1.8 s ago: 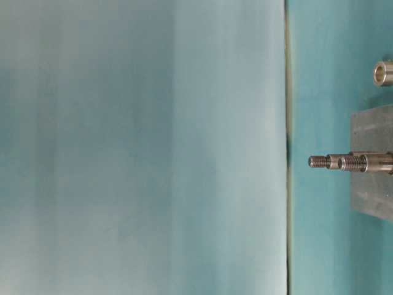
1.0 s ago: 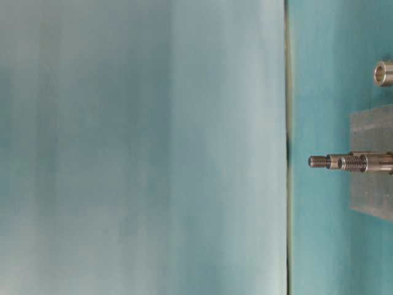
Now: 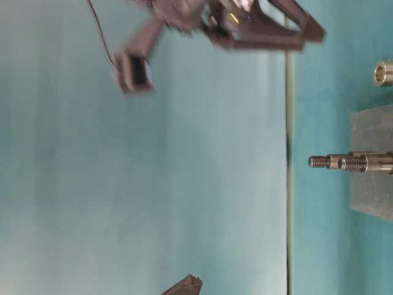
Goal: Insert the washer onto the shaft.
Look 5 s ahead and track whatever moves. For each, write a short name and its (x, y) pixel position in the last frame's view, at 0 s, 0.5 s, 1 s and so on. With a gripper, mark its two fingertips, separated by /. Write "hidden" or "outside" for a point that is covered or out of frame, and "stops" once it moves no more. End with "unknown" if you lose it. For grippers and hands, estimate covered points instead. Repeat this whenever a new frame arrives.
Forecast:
small metal washer: (384, 73) (384, 73) (384, 73) (384, 73) (373, 76) (317, 107) (291, 146) (299, 160) (307, 162) (332, 162) (340, 162)
robot's left gripper: outside outside outside outside (183, 292)/(183, 294) (184, 292)/(184, 293) (184, 292)/(184, 293) (184, 292)/(184, 293) (186, 292)/(186, 294) outside outside
robot's right gripper: (326, 40)/(301, 52) (381, 64)/(345, 78) outside/(370, 80) outside/(374, 82) outside/(381, 82) (310, 106)/(300, 108) (286, 155)/(276, 155) (302, 170)/(291, 170) (312, 167)/(301, 167) (329, 165)/(304, 164) (342, 172)/(320, 169)

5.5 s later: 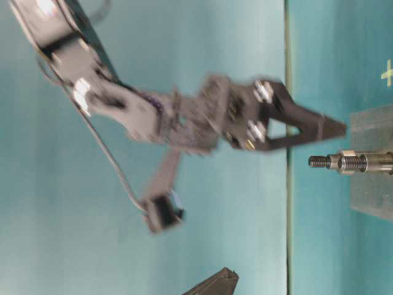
large metal washer: hidden hidden hidden hidden hidden (356, 81) (349, 105) (336, 146) (340, 160) (348, 164) (375, 164)
robot's left gripper: (185, 294)/outside (201, 292)/(201, 294) (207, 283)/(207, 284) (208, 282)/(209, 284) (214, 282)/(214, 283) (210, 279)/(211, 280) (211, 279)/(211, 280) (211, 280)/(211, 281) (213, 285)/(213, 287) (214, 291)/(214, 292) outside
robot's right gripper: (345, 139)/(323, 140) outside/(372, 62) outside outside outside outside (325, 122)/(312, 127) (340, 155)/(324, 160) (346, 167)/(329, 171) (356, 165)/(338, 169) (377, 166)/(345, 170)

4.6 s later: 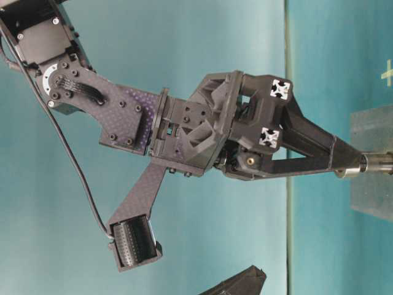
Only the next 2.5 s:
large metal washer: (348, 164) (384, 164) stops
robot's left gripper: (214, 291)/(214, 292) outside outside outside outside outside
robot's right gripper: (355, 165)/(337, 169) (381, 168)/(352, 169) (360, 178)/(339, 174) (375, 174)/(352, 173) (291, 116)/(281, 122) (249, 100)/(245, 104)

